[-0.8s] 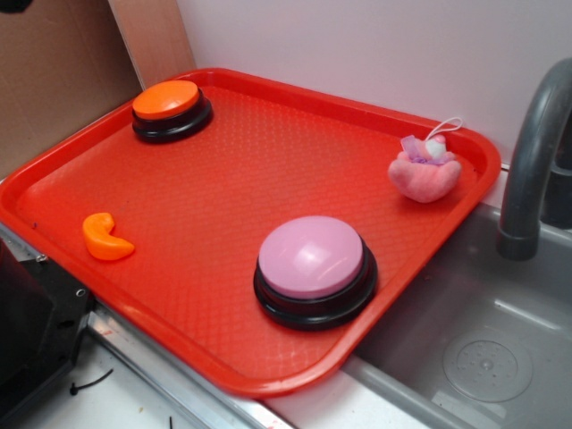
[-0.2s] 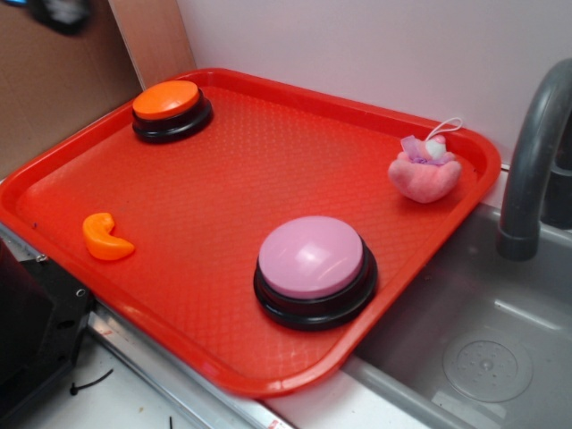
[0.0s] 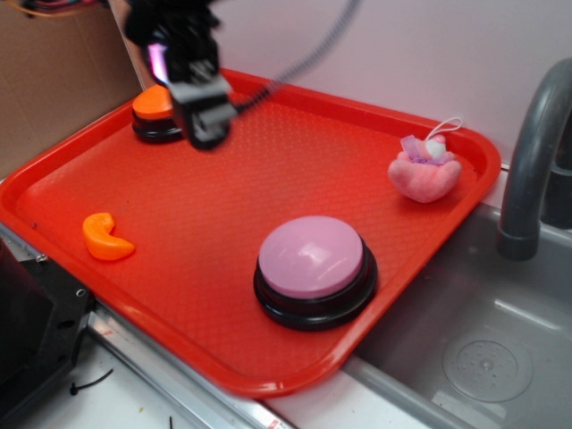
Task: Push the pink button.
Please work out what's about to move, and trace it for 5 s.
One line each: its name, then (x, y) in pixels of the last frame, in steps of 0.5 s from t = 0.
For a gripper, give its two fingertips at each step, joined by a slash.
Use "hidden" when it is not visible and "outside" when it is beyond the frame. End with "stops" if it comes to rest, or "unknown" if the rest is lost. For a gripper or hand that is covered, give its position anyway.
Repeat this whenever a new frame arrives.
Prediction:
robot's right gripper: (178, 99)/(206, 147) (301, 200)/(300, 278) (298, 237)/(304, 306) (297, 228)/(309, 293) (272, 183)/(293, 245) (287, 191)/(310, 252) (296, 231)/(318, 293) (275, 203)/(297, 265) (266, 120)/(293, 178) (270, 172)/(295, 230) (298, 236)/(322, 297)

